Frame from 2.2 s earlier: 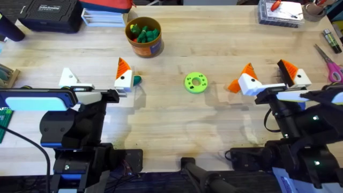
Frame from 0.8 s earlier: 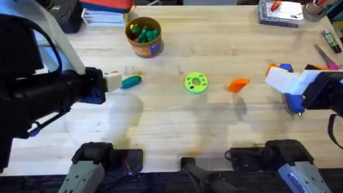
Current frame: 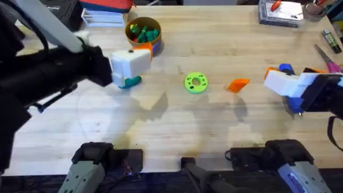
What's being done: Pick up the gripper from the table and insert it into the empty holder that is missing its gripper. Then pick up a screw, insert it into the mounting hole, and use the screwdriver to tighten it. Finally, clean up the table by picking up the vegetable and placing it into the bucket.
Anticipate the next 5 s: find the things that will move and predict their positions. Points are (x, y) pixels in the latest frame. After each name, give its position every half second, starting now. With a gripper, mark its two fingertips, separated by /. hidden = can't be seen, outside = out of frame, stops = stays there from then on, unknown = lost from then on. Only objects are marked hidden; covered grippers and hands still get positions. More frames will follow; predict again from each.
orange ribbed gripper finger: (238, 85) (238, 85) (238, 85) (238, 85) (238, 85) (238, 85) (238, 85) (238, 85) (239, 85) (239, 85) (238, 78)
robot's left gripper: (117, 38)/(148, 45) (127, 43)/(158, 67) (136, 62)/(161, 82) (147, 73)/(167, 94) (147, 74)/(167, 94) (155, 81)/(172, 104) stops
robot's right gripper: (267, 70)/(300, 71) (267, 70)/(300, 71) (267, 70)/(300, 71) (267, 70)/(300, 71) (267, 70)/(300, 71) (267, 70)/(300, 71) (258, 72)/(289, 72) (241, 85)/(262, 68) (239, 91)/(251, 72) (238, 89)/(243, 80) (240, 79)/(240, 79)

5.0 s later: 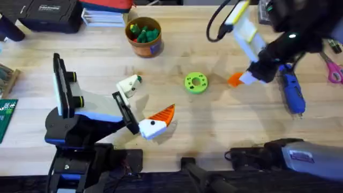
orange ribbed gripper finger: (238, 78) (237, 60) (194, 66) (161, 78) (153, 81) (147, 83) (145, 82) (144, 82) (143, 82) (141, 83) (140, 83)
robot's right gripper: (240, 79)/(240, 79) (241, 62)/(241, 62) (199, 67)/(199, 67) (170, 77)/(170, 77) (161, 78)/(161, 78) (158, 80)/(158, 80) (156, 81)/(156, 81) (158, 83)/(158, 83) (151, 80)/(151, 80) (150, 83)/(150, 83) (142, 81)/(142, 81)

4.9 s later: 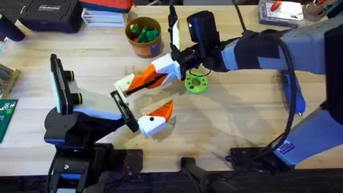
robot's right gripper: (142, 82)/(142, 82) (140, 80)/(140, 80) (139, 79)/(139, 79) (138, 77)/(138, 77) (137, 76)/(137, 76) (137, 74)/(139, 76) (137, 63)/(145, 76) (140, 68)/(145, 78) (143, 75)/(144, 79) (142, 79)/(142, 79) (139, 78)/(139, 78)

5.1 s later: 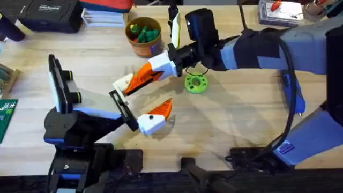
robot's right gripper: (139, 77)/(139, 77) (138, 76)/(138, 76) (136, 75)/(137, 76) (136, 72)/(140, 76) (134, 66)/(144, 77) (154, 44)/(166, 55) (184, 60)/(206, 55) (183, 84)/(200, 74) (185, 87)/(191, 83) (184, 90)/(190, 87) (188, 87)/(188, 87)

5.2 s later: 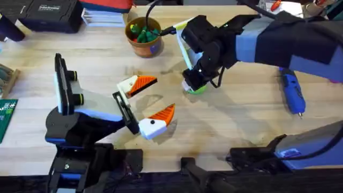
orange ribbed gripper finger: (141, 85) (141, 85) (143, 86) (143, 86) (144, 86) (144, 86) (144, 86) (144, 87) (144, 87) (145, 88) (147, 89)
robot's left gripper: (156, 83)/(173, 105) (156, 83)/(173, 105) (159, 84)/(174, 110) (159, 85)/(174, 111) (159, 85)/(174, 112) (160, 85)/(174, 112) (160, 86)/(174, 112) (160, 86)/(174, 112) (160, 86)/(174, 112) (160, 87)/(175, 113) (162, 89)/(175, 115)
robot's right gripper: (188, 87)/(188, 87) (189, 67)/(189, 67) (164, 55)/(164, 55) (138, 70)/(138, 70) (134, 75)/(134, 75) (132, 79)/(132, 79) (132, 82)/(132, 82) (129, 81)/(129, 81) (130, 82)/(130, 82) (128, 81)/(128, 81) (131, 83)/(131, 83)

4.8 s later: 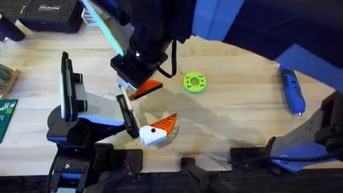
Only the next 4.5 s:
orange ribbed gripper finger: (146, 88) (148, 91) (147, 90) (146, 89) (146, 88) (145, 87) (144, 86) (144, 86) (145, 88) (150, 98)
small black screw: hidden hidden hidden hidden hidden hidden hidden (134, 85) (135, 87) (140, 97)
robot's left gripper: (161, 88)/(175, 114) (163, 90)/(176, 117) (163, 89)/(176, 116) (162, 89)/(176, 116) (161, 88)/(175, 114) (160, 86)/(175, 113) (160, 86)/(175, 112) (160, 86)/(175, 112) (161, 88)/(173, 110) (167, 98)/(167, 98)
robot's right gripper: (129, 82)/(129, 82) (133, 85)/(133, 85) (135, 85)/(135, 85) (135, 86)/(135, 86) (134, 86)/(134, 86) (126, 93)/(147, 73) (136, 74)/(164, 55) (177, 75)/(204, 61) (207, 110)/(223, 86) (205, 107)/(222, 84)

